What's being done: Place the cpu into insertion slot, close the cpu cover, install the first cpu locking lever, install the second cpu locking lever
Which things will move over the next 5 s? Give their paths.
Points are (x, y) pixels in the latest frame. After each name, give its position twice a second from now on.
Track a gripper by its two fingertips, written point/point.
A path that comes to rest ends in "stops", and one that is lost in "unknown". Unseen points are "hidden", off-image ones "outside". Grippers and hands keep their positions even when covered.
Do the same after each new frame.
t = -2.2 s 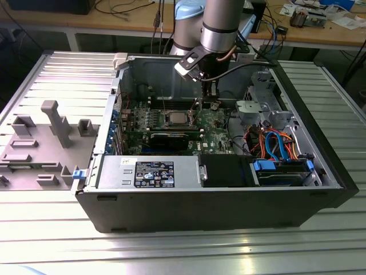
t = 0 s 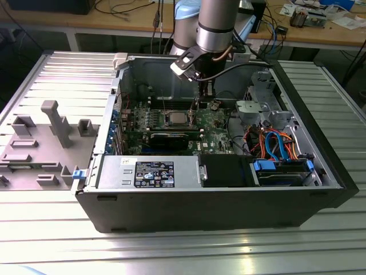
metal CPU socket cover: (194, 111) (193, 111) (193, 111) (193, 111) (192, 111) (192, 111) (186, 113) (178, 117) stops
gripper: (202, 107)/(202, 107) (201, 107)/(201, 107) (201, 107)/(201, 107) (200, 107)/(200, 107) (200, 107)/(200, 107) (199, 107)/(198, 107) (197, 107)/(197, 107) stops

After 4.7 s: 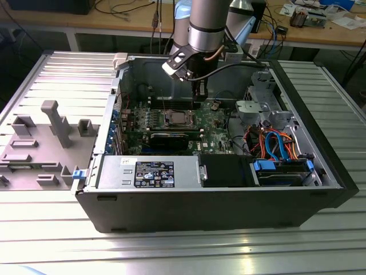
gripper: (196, 107)/(196, 107) (194, 109)/(194, 109) (190, 110)/(190, 109) (188, 110)/(188, 110) (188, 110)/(188, 110) (187, 110)/(187, 110) (180, 111)/(180, 111) (175, 114)/(175, 114) (172, 116)/(172, 115) stops

